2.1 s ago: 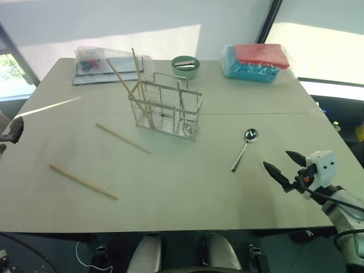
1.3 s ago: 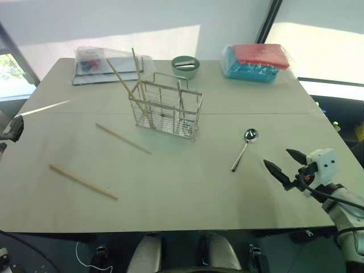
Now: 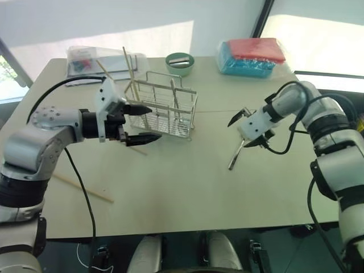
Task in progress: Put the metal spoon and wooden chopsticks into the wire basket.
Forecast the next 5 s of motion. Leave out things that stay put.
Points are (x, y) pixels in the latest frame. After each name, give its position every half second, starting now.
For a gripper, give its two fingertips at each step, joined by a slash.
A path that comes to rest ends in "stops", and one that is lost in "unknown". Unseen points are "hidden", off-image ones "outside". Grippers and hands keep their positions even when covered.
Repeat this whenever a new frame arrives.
metal spoon: (242, 146) (238, 144) (235, 144) (235, 145) (233, 143) (230, 118) (227, 55) (187, 53) (176, 111) stops
left gripper: (152, 110)/(162, 135) (148, 109)/(159, 134) (148, 118)/(158, 142) (149, 112)/(159, 136) (149, 109)/(160, 133) (145, 102)/(157, 126) (134, 90)/(149, 112) (129, 83)/(145, 105) (125, 84)/(142, 106) (114, 75)/(134, 95) (76, 114)/(79, 131)
right gripper: (227, 126)/(243, 147) (230, 132)/(247, 148) (227, 135)/(245, 147) (231, 139)/(241, 145) (233, 139)/(237, 140) (230, 117)/(232, 120) (225, 64)/(225, 68) (183, 65)/(180, 68) (182, 87)/(168, 92) (212, 53)/(193, 69) (216, 83)/(205, 111)

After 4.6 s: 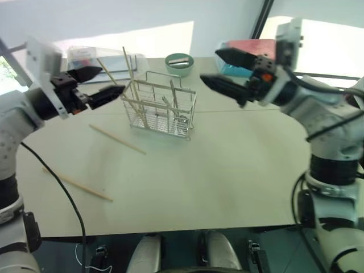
metal spoon: (176, 111) (179, 111) (182, 111) (184, 111) stops
wooden chopstick: (78, 184) (80, 182) (83, 180) (85, 179) (81, 168) (79, 97) (76, 27) (135, 33) (149, 66) (155, 82) (156, 82)
wooden chopstick: (117, 139) (120, 138) (123, 137) (125, 136) stops
left gripper: (103, 69)/(126, 87) (70, 125)/(68, 141) (55, 160)/(39, 175) (64, 163)/(52, 176) (65, 165)/(61, 168) outside outside outside (141, 15)/(149, 20) (142, 38)/(159, 44) (68, 71)/(48, 82)
right gripper: (215, 51)/(200, 76) (216, 91)/(207, 120) (214, 125)/(211, 158) (213, 138)/(211, 173) (217, 136)/(211, 169) (220, 134)/(213, 166) (222, 131)/(215, 162) (225, 128)/(215, 156) (230, 121)/(217, 148) (227, 117)/(215, 143) (221, 118)/(209, 142)

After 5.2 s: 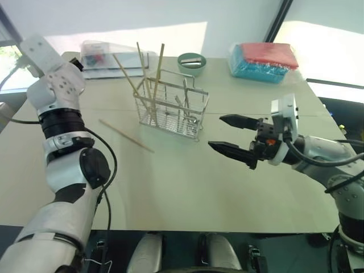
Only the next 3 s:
wooden chopstick: (126, 136) (126, 136) (125, 136) (109, 133) (71, 111) (104, 77) (136, 43)
left gripper: (68, 71)/(48, 82) (109, 119)/(97, 129) (109, 123)/(102, 128) (93, 121)/(90, 123) (53, 94)/(51, 96) (90, 47)/(90, 48) (126, 0)/(130, 0)
right gripper: (219, 118)/(208, 142) (217, 131)/(208, 158) (219, 135)/(209, 161) (219, 130)/(209, 157) (219, 124)/(208, 150) (223, 113)/(210, 139) (227, 103)/(212, 127)

